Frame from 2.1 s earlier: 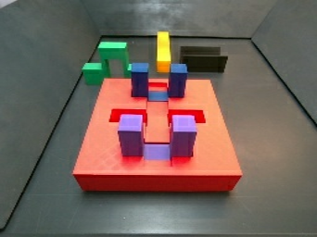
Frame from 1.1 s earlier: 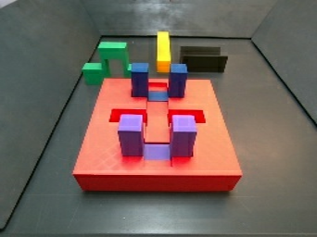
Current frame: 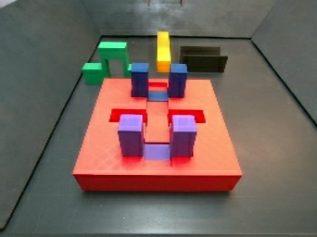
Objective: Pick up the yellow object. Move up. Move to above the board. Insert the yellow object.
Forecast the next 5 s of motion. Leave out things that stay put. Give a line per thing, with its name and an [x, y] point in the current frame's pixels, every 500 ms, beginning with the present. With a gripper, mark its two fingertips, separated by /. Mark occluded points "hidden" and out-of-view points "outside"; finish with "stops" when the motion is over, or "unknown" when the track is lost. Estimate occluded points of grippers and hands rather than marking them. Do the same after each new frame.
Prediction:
yellow bar: [163, 51] [163, 51] [163, 51] [163, 51] [163, 51] [163, 51] [163, 51] [162, 51] [157, 51] stops
gripper: [181, 4]/[150, 3] [183, 18]/[154, 17] [175, 23]/[147, 22] [180, 31]/[153, 31] [176, 39]/[149, 38] [174, 47]/[148, 45] [172, 48]/[146, 47] [170, 52]/[144, 50] [163, 51]/[151, 50] stops

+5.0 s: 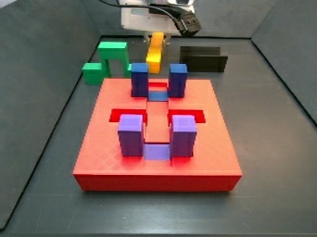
yellow bar: [156, 52] [154, 48] [156, 31] hidden hidden hidden hidden hidden [149, 4] [155, 27] [158, 46]
gripper: [162, 52]/[150, 51] [161, 50]/[149, 49] [162, 20]/[149, 19] outside outside outside outside outside outside [170, 23]/[142, 23] [168, 40]/[143, 40]

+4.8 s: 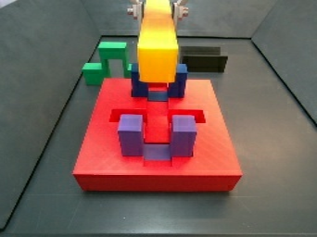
yellow bar: [158, 39] [159, 58] [160, 58] [170, 58] [174, 66] [168, 75] [160, 84] [160, 88] [159, 92] [157, 99] [157, 108]
gripper: [170, 34]/[144, 33] [170, 53]/[145, 52] [170, 53]/[145, 53] [179, 52]/[153, 52] [184, 60]/[159, 60] [174, 70]/[149, 69] [168, 78]/[144, 77] [169, 82]/[145, 80] [171, 83]/[147, 82] [167, 90]/[143, 88] [168, 100]/[146, 98]

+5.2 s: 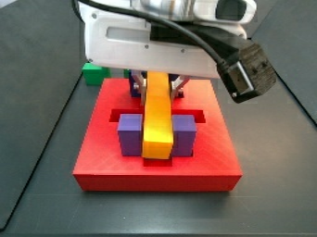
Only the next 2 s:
yellow bar: [158, 112] [158, 119] [158, 121] stops
gripper: [167, 104]/[145, 102] [167, 110]/[145, 108] [167, 112]/[146, 110] [168, 113]/[148, 111] [169, 114]/[148, 112]

